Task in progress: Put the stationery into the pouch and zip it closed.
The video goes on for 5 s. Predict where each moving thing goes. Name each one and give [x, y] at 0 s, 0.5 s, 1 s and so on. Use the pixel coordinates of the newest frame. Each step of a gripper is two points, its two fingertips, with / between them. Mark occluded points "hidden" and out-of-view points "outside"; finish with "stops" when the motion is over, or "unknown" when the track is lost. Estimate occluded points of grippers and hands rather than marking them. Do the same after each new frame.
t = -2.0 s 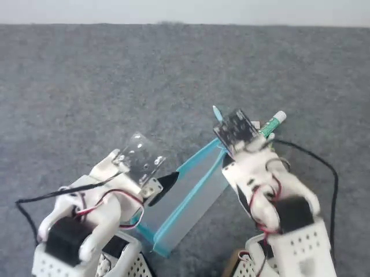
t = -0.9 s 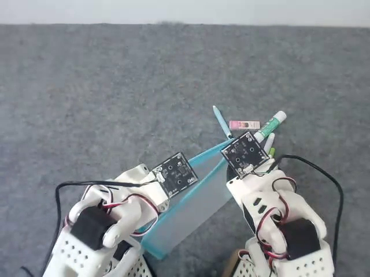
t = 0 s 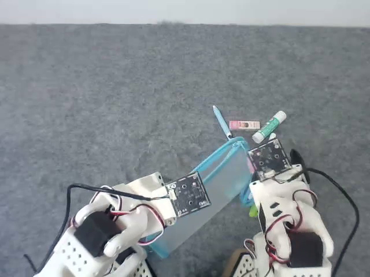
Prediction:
translucent blue zipper pouch: [194, 197] [195, 199] [176, 171] [161, 150] [157, 146] [153, 142] [151, 140] stops
left gripper: [176, 184]/[187, 198] [179, 185]/[185, 193] [159, 162]/[163, 166] [143, 143]/[148, 146] [140, 137]/[145, 139] [138, 132]/[142, 132] [135, 128]/[139, 128] [132, 127]/[136, 127] [128, 126]/[133, 126] stops
right gripper: [258, 163]/[293, 149] [258, 164]/[294, 150] [258, 164]/[294, 150] [260, 162]/[293, 149] [262, 158]/[291, 148] [264, 154]/[290, 148] [264, 157]/[288, 152] [264, 163]/[286, 159] [263, 169]/[284, 167] [261, 178]/[279, 177] [262, 182]/[272, 182]

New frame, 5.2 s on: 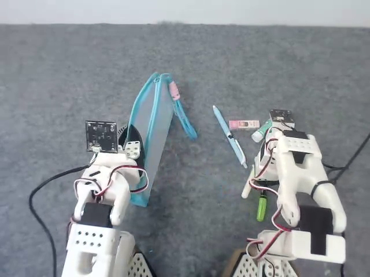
green and black marker: [265, 185] [261, 140] [188, 79] [154, 74] [149, 61] [149, 66] [150, 71] hidden hidden hidden hidden
right gripper: [262, 182]/[269, 183] [258, 139]/[265, 139] [184, 79]/[192, 78] [149, 73]/[157, 72] [144, 59]/[151, 58] [145, 65]/[152, 63] [145, 70]/[153, 69] [162, 82]/[173, 77] [190, 99]/[204, 93] [247, 139]/[265, 136] [247, 163]/[267, 161]

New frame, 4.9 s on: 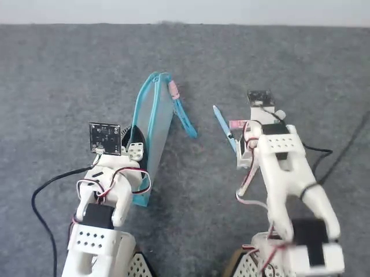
white pen: [256, 164] [257, 166] [256, 167] [256, 163] [252, 139] [222, 103] [168, 72] [150, 53] [161, 61] [152, 65] [135, 70]
right gripper: [246, 160]/[266, 157] [251, 170]/[268, 169] [252, 171]/[264, 170] [252, 167]/[259, 167] [249, 146]/[256, 145] [218, 115]/[227, 113] [165, 86]/[173, 84] [148, 72]/[158, 68] [157, 76]/[168, 71] [146, 73]/[159, 68] [131, 78]/[142, 73]

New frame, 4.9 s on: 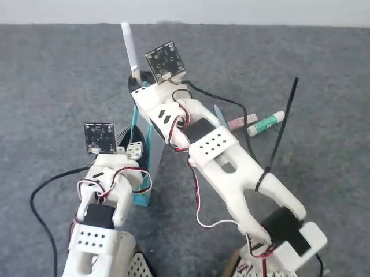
light blue pen: [230, 136] [230, 136] [230, 136] [230, 136] [230, 136] hidden [221, 139] [216, 150] [205, 110] [176, 72] [156, 73]
right gripper: [131, 77]/[142, 72] [131, 81]/[142, 76] [138, 81]/[153, 73] [176, 106]/[192, 99] [214, 131]/[232, 126] [222, 148]/[239, 144] [220, 146]/[227, 144] [214, 155]/[220, 151] [203, 120]/[210, 118] [171, 80]/[179, 78] [151, 80]/[160, 78]

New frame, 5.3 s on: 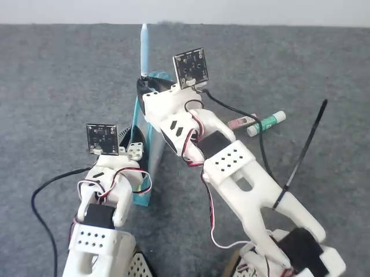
green and white glue stick: [267, 123] [267, 123] [267, 123] hidden [267, 123] [268, 126] [269, 128] [270, 127] [221, 89] [160, 75] [149, 79]
right gripper: [140, 80]/[148, 77] [140, 78]/[154, 74] [140, 80]/[159, 75] [240, 105]/[259, 103] [262, 113]/[279, 121] [261, 120]/[277, 128] [260, 126]/[274, 135] [261, 125]/[273, 134] [213, 95]/[227, 94] [152, 84]/[168, 77] [142, 88]/[158, 81]

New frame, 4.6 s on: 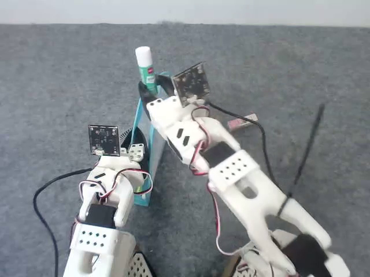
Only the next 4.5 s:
green and white glue stick: [148, 74] [149, 81] [151, 88] hidden hidden hidden hidden hidden hidden hidden
right gripper: [140, 83]/[157, 76] [143, 89]/[158, 83] [145, 96]/[160, 89] [171, 91]/[189, 85] [197, 86]/[218, 81] [219, 94]/[241, 90] [230, 113]/[250, 115] [236, 117]/[251, 128] [238, 117]/[251, 130] [242, 118]/[249, 129]

